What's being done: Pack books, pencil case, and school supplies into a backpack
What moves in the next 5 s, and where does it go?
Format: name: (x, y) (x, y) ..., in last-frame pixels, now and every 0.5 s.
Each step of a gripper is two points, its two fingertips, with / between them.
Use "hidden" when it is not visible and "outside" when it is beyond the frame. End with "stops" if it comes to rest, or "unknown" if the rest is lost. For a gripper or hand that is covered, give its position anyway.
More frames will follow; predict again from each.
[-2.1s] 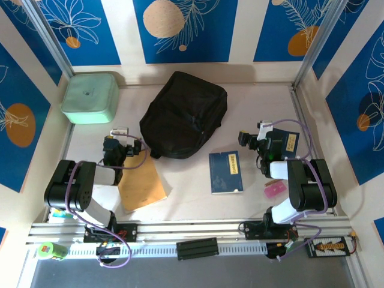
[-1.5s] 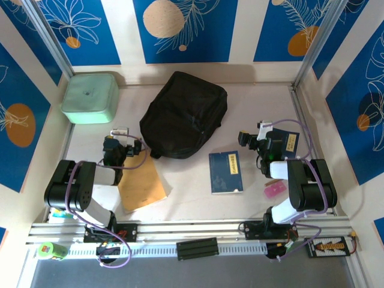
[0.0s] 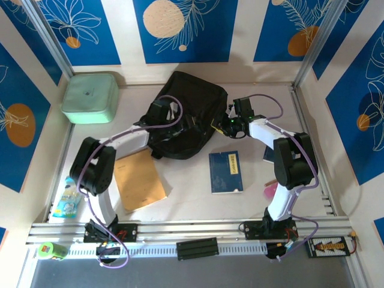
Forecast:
black backpack: (184, 115) (184, 115) (184, 116) (184, 116) (184, 116) (184, 116) (184, 116) (184, 114) (185, 113) (194, 111) (197, 111)
left gripper: (194, 121)/(197, 130) (200, 123)/(200, 130) (206, 125)/(203, 131) (205, 127)/(203, 132) (202, 129)/(201, 133) (198, 134)/(198, 137) (191, 140)/(191, 142) (179, 145)/(178, 148) (168, 143)/(168, 146) (189, 136)/(188, 141) (200, 136)/(199, 141)
right gripper: (212, 123)/(217, 130) (212, 124)/(217, 130) (212, 124)/(216, 130) (212, 125)/(216, 131) (211, 125)/(215, 131) (208, 126)/(212, 131) (208, 128)/(211, 133) (210, 126)/(212, 131) (212, 115)/(215, 120) (214, 127)/(226, 143) (207, 133)/(216, 149)

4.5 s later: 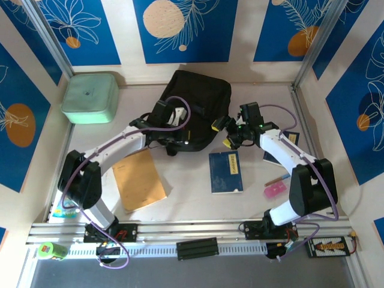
black backpack: (194, 111) (197, 111) (197, 112) (199, 113) (195, 114) (189, 116) (186, 117) (187, 118) (188, 117) (193, 117) (194, 115)
left gripper: (189, 136)/(188, 141) (200, 136)/(199, 141) (199, 137)/(199, 141) (178, 138)/(178, 142) (179, 139)/(179, 143) (187, 141)/(185, 145) (185, 144)/(183, 147) (178, 148)/(176, 151) (173, 146)/(172, 149) (177, 140)/(176, 143) (188, 136)/(186, 139)
right gripper: (214, 127)/(226, 143) (207, 133)/(216, 149) (207, 138)/(212, 147) (214, 138)/(218, 144) (214, 136)/(221, 146) (213, 133)/(224, 149) (210, 135)/(220, 149) (207, 140)/(212, 148) (206, 143)/(210, 148) (208, 144)/(211, 148) (212, 139)/(219, 149)

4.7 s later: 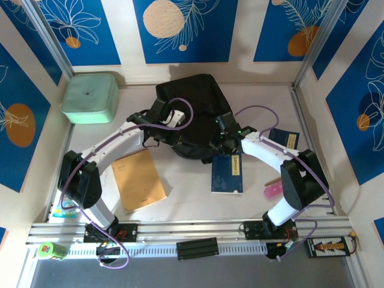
left gripper: (181, 138)/(179, 142) (193, 134)/(191, 138) (193, 133)/(190, 137) (190, 135)/(188, 138) (186, 135)/(184, 138) (180, 130)/(178, 133) (188, 130)/(186, 133) (194, 133)/(192, 137) (190, 135)/(188, 138) (189, 134)/(187, 136) (194, 132)/(191, 135)
right gripper: (211, 144)/(213, 148) (213, 136)/(224, 150) (203, 133)/(212, 151) (203, 138)/(209, 149) (205, 142)/(208, 149) (208, 146)/(213, 153) (204, 136)/(213, 154) (206, 138)/(211, 151) (209, 143)/(211, 149) (210, 144)/(213, 149) (212, 148)/(215, 153)

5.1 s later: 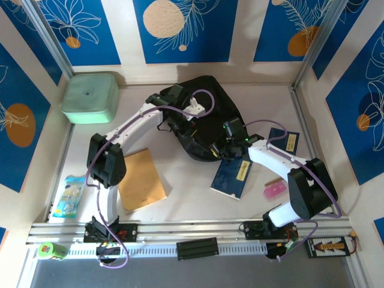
left gripper: (195, 132)/(193, 135) (193, 132)/(190, 135) (188, 127)/(186, 131) (178, 122)/(176, 126) (166, 126)/(166, 130) (163, 127)/(163, 131) (167, 129)/(167, 133) (182, 135)/(180, 143) (183, 139)/(181, 145) (181, 140)/(180, 145) (179, 135)/(178, 141)
right gripper: (212, 149)/(215, 154) (212, 149)/(215, 154) (209, 143)/(221, 153) (197, 130)/(201, 136) (188, 129)/(195, 135) (184, 128)/(191, 134) (185, 127)/(190, 133) (182, 126)/(187, 130) (182, 125)/(187, 130) (178, 123)/(183, 127) (175, 120)/(181, 125)

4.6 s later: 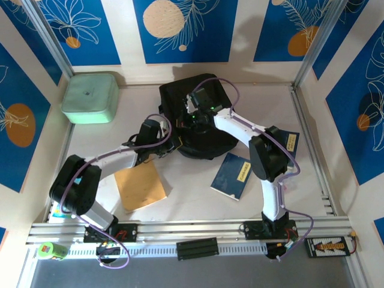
black backpack: (199, 116) (199, 113) (199, 110) (199, 108) (199, 108) (199, 109) (200, 114) (202, 118) stops
left gripper: (181, 140)/(179, 145) (179, 134)/(178, 139) (178, 128)/(176, 134) (178, 124)/(175, 129) (177, 123)/(175, 129) (175, 126)/(174, 130) (173, 130)/(173, 133) (173, 134)/(173, 137) (139, 154)/(137, 158) (126, 169)/(122, 178) (126, 174)/(121, 182)
right gripper: (177, 123)/(182, 127) (175, 120)/(181, 124) (172, 116)/(179, 122) (171, 113)/(179, 120) (171, 112)/(180, 118) (172, 110)/(179, 116) (172, 110)/(178, 115) (173, 109)/(177, 114) (167, 144)/(170, 148) (142, 158)/(145, 163) (145, 156)/(147, 160)

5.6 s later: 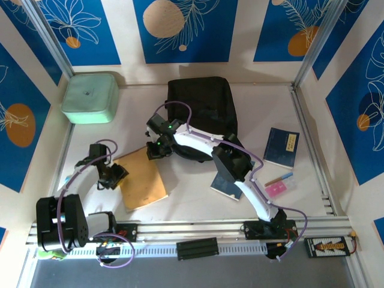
tan notebook: (140, 179) (148, 148) (183, 126) (190, 125) (190, 125) (185, 127) (198, 118) (211, 110) (246, 115) (265, 119) (269, 119)
left gripper: (127, 172)/(122, 181) (128, 134)/(127, 140) (157, 116)/(156, 120) (176, 118)/(173, 124) (174, 124)/(172, 129) (173, 127)/(170, 131) (173, 123)/(172, 126) (174, 118)/(173, 122) (201, 140)/(196, 145) (211, 151)/(205, 154) (206, 151)/(202, 151)
right gripper: (148, 154)/(149, 157) (154, 129)/(156, 133) (197, 109)/(199, 112) (210, 114)/(220, 123) (203, 120)/(215, 129) (197, 122)/(208, 130) (207, 119)/(215, 125) (218, 115)/(221, 120) (248, 120)/(250, 124) (265, 123)/(268, 126) (271, 123)/(273, 127)

